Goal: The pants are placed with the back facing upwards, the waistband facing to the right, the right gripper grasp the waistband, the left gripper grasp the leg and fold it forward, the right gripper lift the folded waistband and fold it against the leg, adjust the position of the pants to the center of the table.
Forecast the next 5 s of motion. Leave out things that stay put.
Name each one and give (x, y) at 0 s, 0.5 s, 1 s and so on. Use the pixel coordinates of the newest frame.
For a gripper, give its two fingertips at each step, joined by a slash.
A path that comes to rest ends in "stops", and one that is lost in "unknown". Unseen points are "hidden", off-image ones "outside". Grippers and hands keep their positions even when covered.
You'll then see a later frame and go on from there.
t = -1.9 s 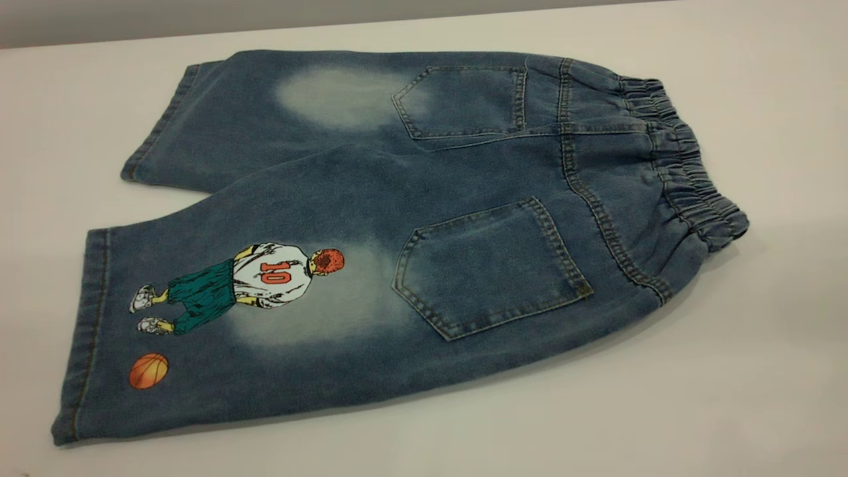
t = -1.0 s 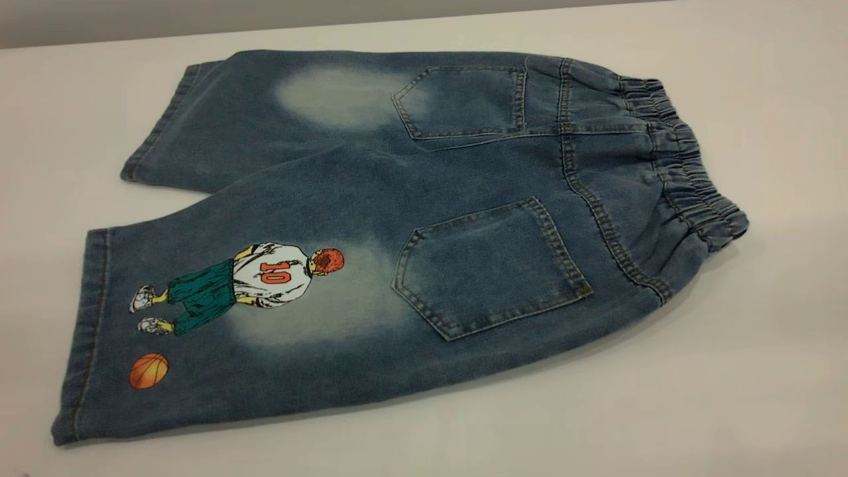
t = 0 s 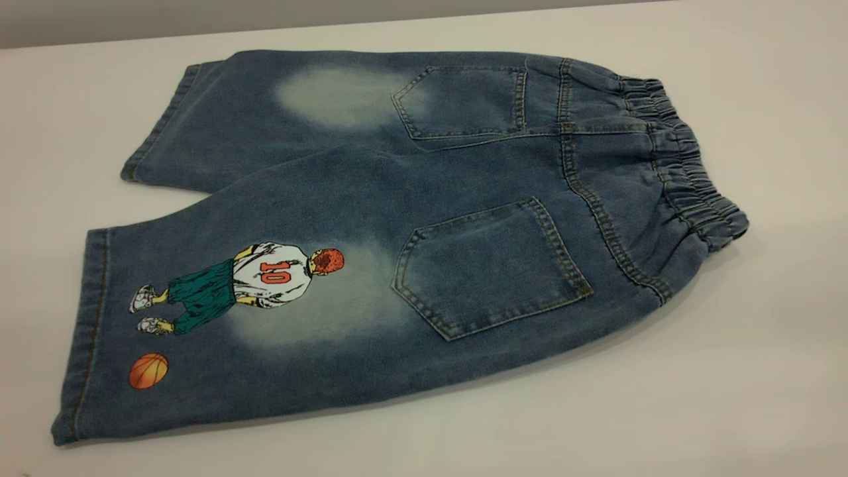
robot's right gripper: outside outside outside outside outside/(780, 23) (746, 98)/(778, 148) (728, 187)/(762, 230) (722, 186)/(756, 226) (694, 204)/(725, 245) (697, 206)/(710, 224) (699, 212)/(701, 214)

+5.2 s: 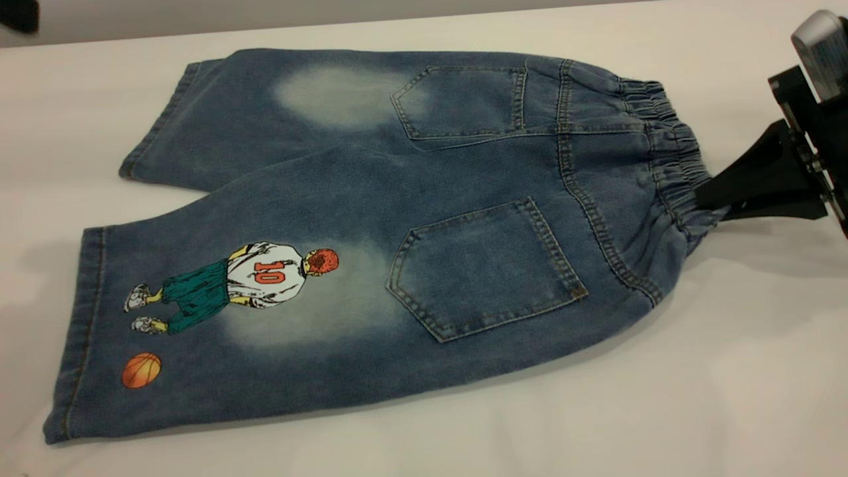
blue denim pants: (382, 232) (382, 232) (382, 232) (382, 232) (382, 232) (382, 232) (382, 232) (383, 230) (385, 228) (390, 173) (396, 119)
robot's left gripper: outside/(36, 38) (5, 251)/(73, 232) (2, 355)/(72, 336) (13, 426)/(83, 409) (20, 427)/(88, 412) (22, 428)/(90, 414) (56, 419)/(119, 411) (83, 411)/(128, 405) (102, 397)/(111, 396) (117, 209)/(125, 208) (131, 82)/(139, 80)
robot's right gripper: (698, 203)/(700, 205) (696, 198)/(697, 200) (696, 199)/(697, 201) (696, 199)/(697, 201) (696, 198)/(697, 200) (696, 199)/(697, 200) (696, 199)/(697, 200) (696, 198)/(697, 200) (693, 187)/(694, 189) (700, 83)/(701, 85) outside/(705, 0)

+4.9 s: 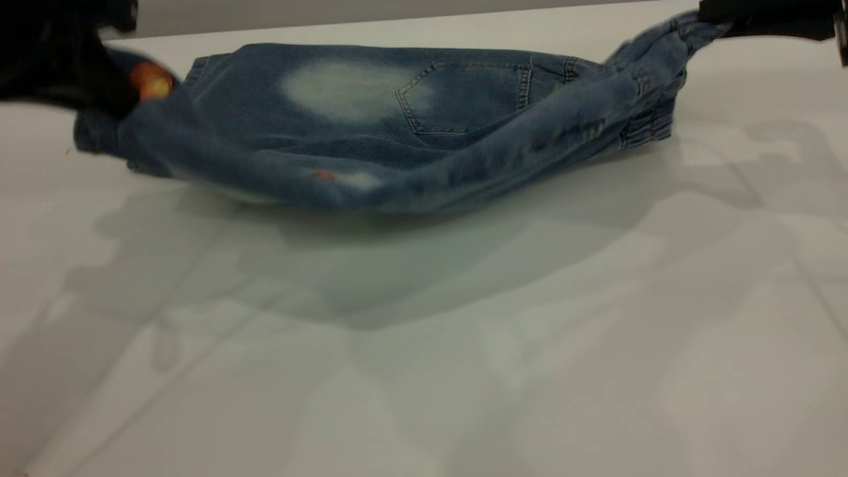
blue denim pants: (395, 123) (399, 104) (403, 87) (405, 81) (404, 80) (402, 82) (404, 93) stops
robot's left gripper: (129, 106)/(137, 105) (161, 53)/(168, 52) (198, 27)/(205, 26) (231, 22)/(237, 21) (231, 20)/(237, 20) (231, 33)/(239, 33) (207, 9)/(251, 10) (205, 8)/(253, 9) (208, 14)/(255, 14) (208, 17)/(256, 17) (242, 14)/(287, 15)
robot's right gripper: (702, 13)/(703, 16) outside (697, 5)/(698, 7) outside/(700, 2) outside/(709, 17) outside/(708, 20) outside/(705, 20) (681, 16)/(700, 56) (657, 77)/(674, 116) (616, 84)/(633, 120) (625, 103)/(626, 106)

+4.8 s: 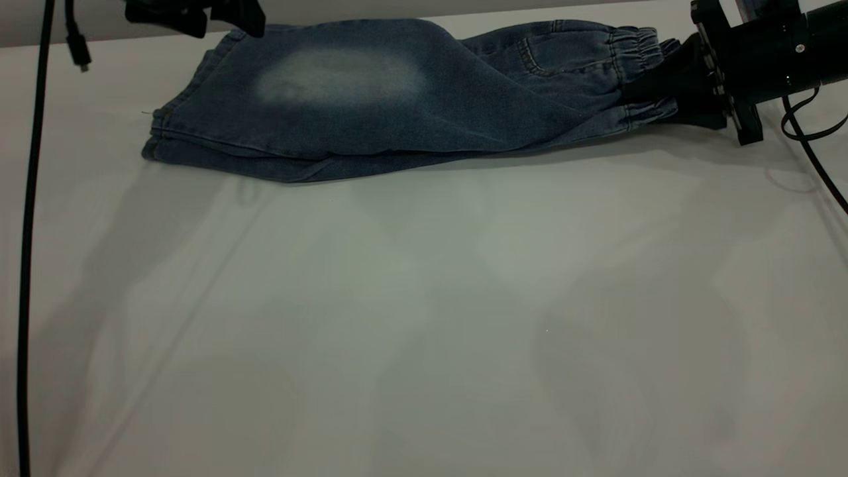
blue denim pants: (404, 97) (403, 97) (403, 97) (402, 97) (384, 96) (358, 96) (341, 97) (337, 97) (329, 96) (321, 96) (316, 97)
robot's left gripper: (217, 28)/(263, 28) outside (329, 56)/(368, 63) (334, 97)/(370, 106) (332, 120)/(367, 130) (338, 123)/(373, 133) (306, 78)/(340, 93) (212, 43)/(247, 61) (217, 89)/(252, 101) (222, 98)/(256, 110) (224, 99)/(259, 111)
robot's right gripper: (624, 100)/(629, 111) (623, 101)/(624, 104) (622, 101)/(624, 104) (622, 100)/(623, 103) (611, 72)/(612, 75) outside outside outside outside outside outside

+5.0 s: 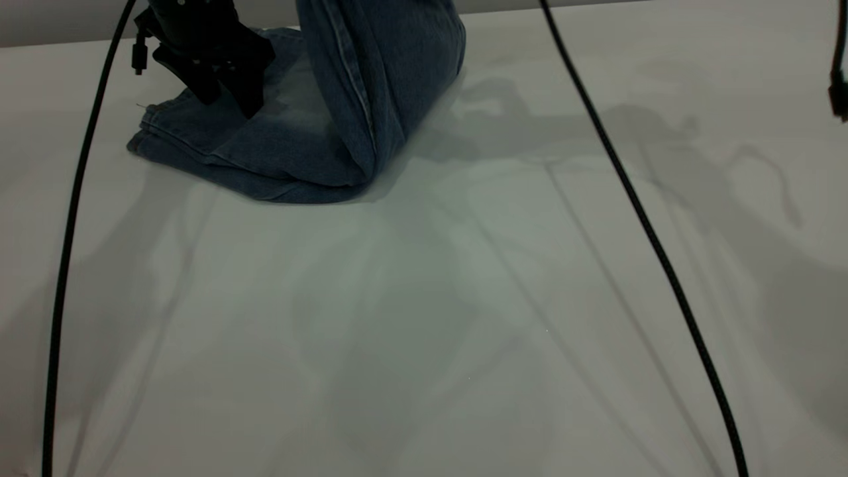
blue denim pants: (317, 97) (308, 102) (302, 106) (297, 111) (297, 111) (297, 111) (297, 113) (297, 114) (337, 123) (406, 141) (421, 143)
robot's left gripper: (223, 99)/(258, 111) (202, 24)/(240, 35) outside outside outside outside (258, 64)/(275, 85) (275, 112)/(289, 131) (310, 120)/(342, 128) (405, 146)/(445, 154) (387, 65)/(427, 78)
robot's right gripper: outside outside outside outside/(311, 5) outside outside outside outside outside outside outside

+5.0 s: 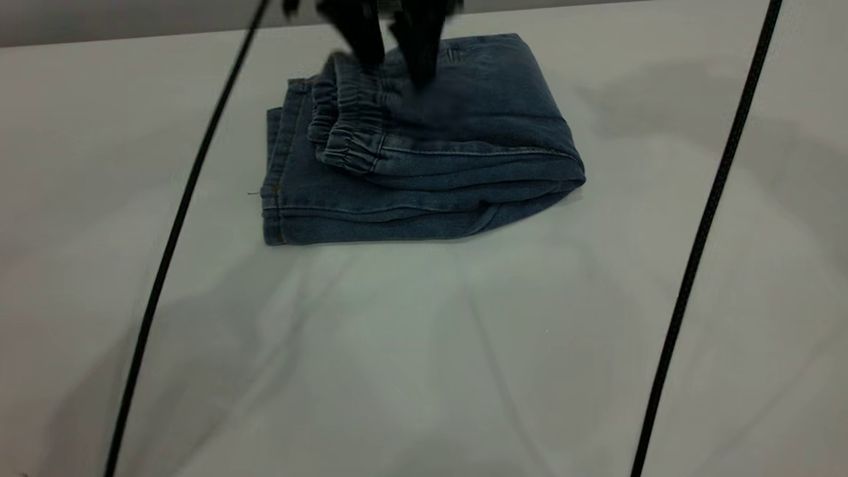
robot's left gripper: (387, 65)/(427, 78) outside outside outside outside outside outside outside outside outside outside

